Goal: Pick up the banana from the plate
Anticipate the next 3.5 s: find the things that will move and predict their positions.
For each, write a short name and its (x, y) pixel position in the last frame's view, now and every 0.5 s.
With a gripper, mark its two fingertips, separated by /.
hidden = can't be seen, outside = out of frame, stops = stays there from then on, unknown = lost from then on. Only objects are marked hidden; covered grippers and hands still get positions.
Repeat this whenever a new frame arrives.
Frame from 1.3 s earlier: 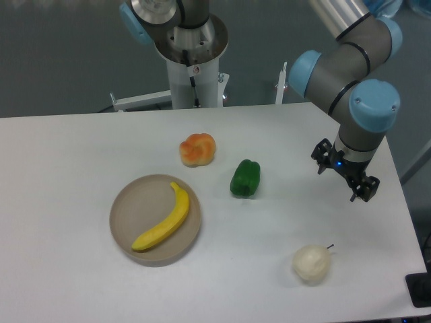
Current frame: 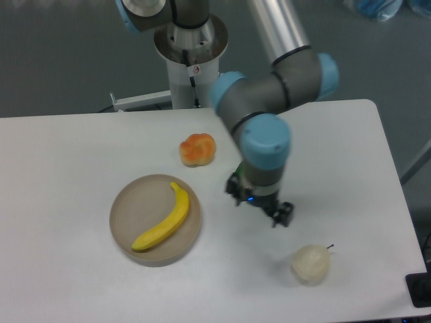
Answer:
yellow banana: (166, 221) (166, 221) (166, 221) (165, 224) (163, 226) (181, 225) (253, 216) (291, 201)
gripper: (277, 222)/(244, 203) (218, 227)/(185, 212) (190, 227)/(157, 214) (182, 228)/(153, 216) (168, 226)/(168, 226) (177, 223)/(177, 223) (256, 211)/(256, 211) (301, 197)/(301, 197)

